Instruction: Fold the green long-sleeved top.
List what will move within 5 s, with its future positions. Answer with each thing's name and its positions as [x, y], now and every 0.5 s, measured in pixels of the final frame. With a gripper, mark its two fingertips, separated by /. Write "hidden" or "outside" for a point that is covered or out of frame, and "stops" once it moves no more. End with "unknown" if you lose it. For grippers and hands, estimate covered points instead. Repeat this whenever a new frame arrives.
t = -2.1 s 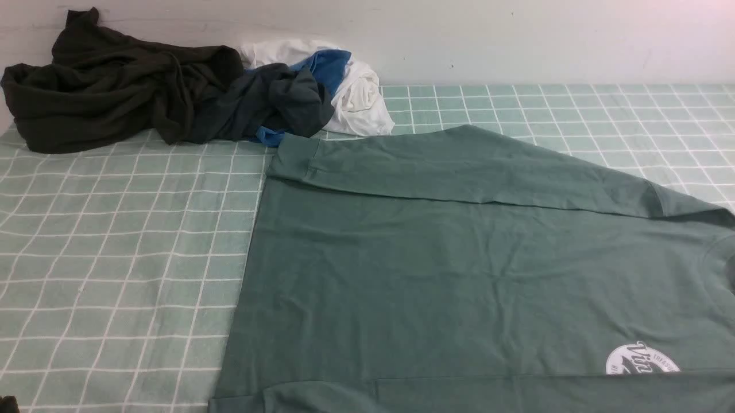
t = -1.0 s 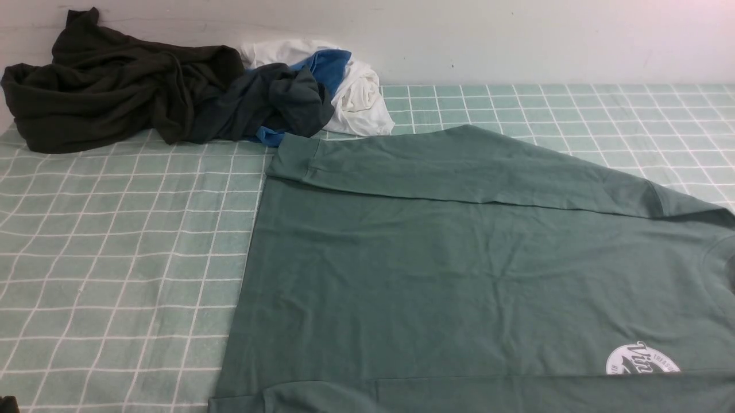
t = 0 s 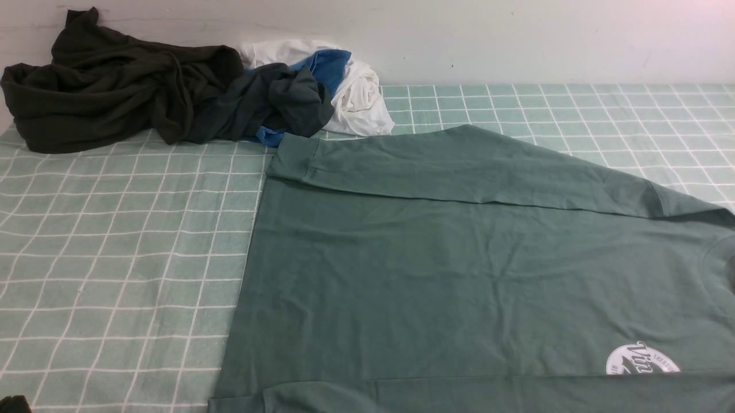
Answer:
robot's left gripper: [18, 404]/[18, 404] [83, 389]/[83, 389] [90, 357]/[90, 357] [133, 373]/[142, 381] [245, 383]/[272, 411] [277, 398]/outside [299, 340]/[300, 341] [313, 241]/[315, 243] [288, 198]/[314, 213] [252, 152]/[281, 156] [276, 166]/[302, 165]
robot's right gripper: outside outside outside [682, 321]/[682, 321] [671, 412]/[671, 412] [668, 408]/[668, 408] [665, 396]/[665, 396] [668, 390]/[668, 390] [669, 313]/[669, 313] [612, 280]/[612, 280] [604, 273]/[604, 273]

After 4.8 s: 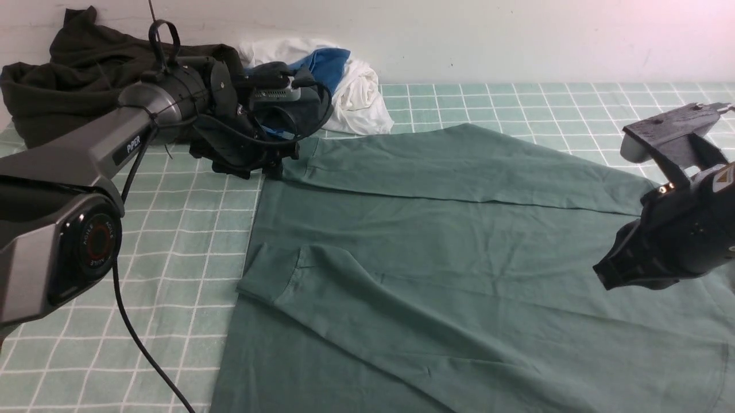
green long-sleeved top: [486, 291] [486, 291] [486, 291] [486, 291] [486, 291] [484, 297] [483, 302] [482, 306] [480, 309] stops
robot's left gripper: [263, 168]/[290, 169] [282, 160]/[301, 161] [286, 157]/[299, 158] [287, 170]/[293, 171] [288, 144]/[290, 144] [278, 188]/[280, 188] [260, 292]/[263, 293] [251, 390]/[253, 392] outside outside outside
robot's right gripper: [605, 275]/[605, 275] [604, 272]/[604, 272] [604, 272]/[604, 272] [603, 271]/[603, 271] [603, 271]/[603, 271] [607, 281]/[607, 281] [615, 277]/[615, 277] [626, 334]/[626, 334] outside outside outside

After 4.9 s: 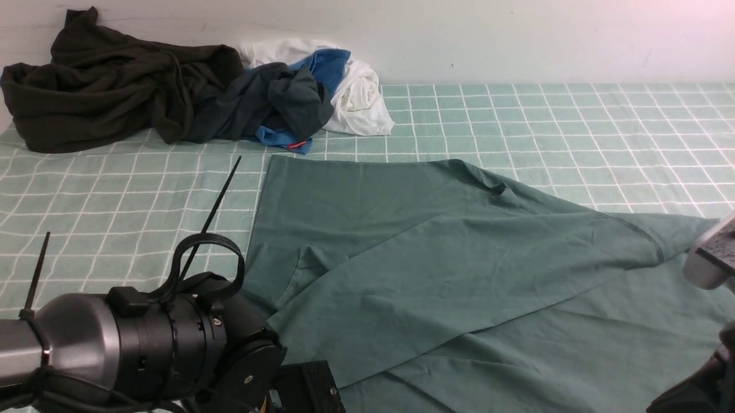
green long-sleeved top: [479, 311] [471, 315] [463, 319] [457, 322] [457, 322] [456, 313] [451, 268] [447, 241] stops
robot's left gripper: outside outside outside outside outside [177, 375]/[178, 376] [232, 163]/[233, 164] [250, 169]/[250, 169] [236, 144]/[259, 155] [238, 174]/[255, 183] [244, 196]/[251, 200]
robot's right gripper: outside outside outside outside outside [629, 382]/[629, 378] [593, 191]/[594, 189] [564, 191]/[567, 188] [537, 192]/[560, 179] [466, 206]/[489, 194] [544, 111]/[572, 104]

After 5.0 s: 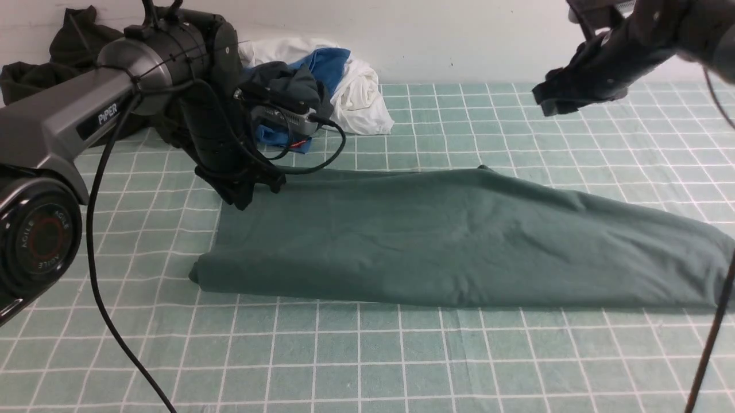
green long-sleeved top: [444, 242] [444, 244] [444, 244] [444, 244] [466, 237] [445, 236] [393, 242] [382, 242] [367, 252] stops
robot's left gripper: [244, 196]/[251, 200] [247, 273]/[254, 277] [245, 277]/[252, 281] [245, 276]/[252, 280] [247, 259]/[254, 263] [127, 83]/[140, 90] outside outside outside outside outside
robot's right gripper: [544, 111]/[572, 104] [633, 156]/[667, 148] [706, 248]/outside [698, 281]/outside outside [592, 46]/[594, 45] [309, 202]/[310, 201] [287, 191]/[321, 170] [302, 291]/[330, 270] [289, 163]/[321, 139] [427, 155]/[445, 139]

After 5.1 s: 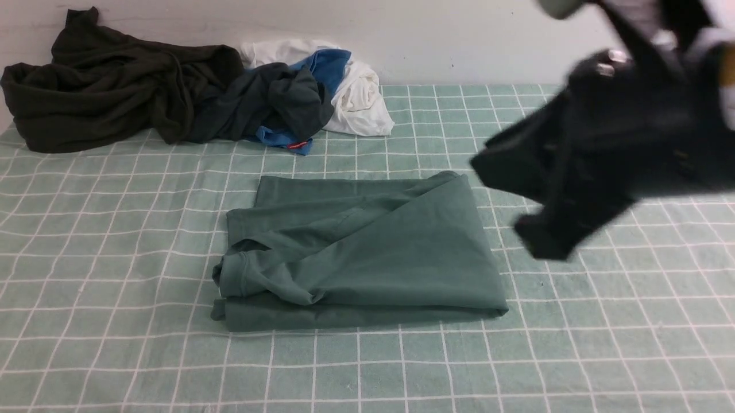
robot's left gripper: outside outside outside outside outside outside outside outside outside [8, 399]/[8, 399] [9, 400]/[9, 400]
robot's right gripper: [471, 163]/[484, 151] [700, 248]/[700, 248] outside outside outside outside stops

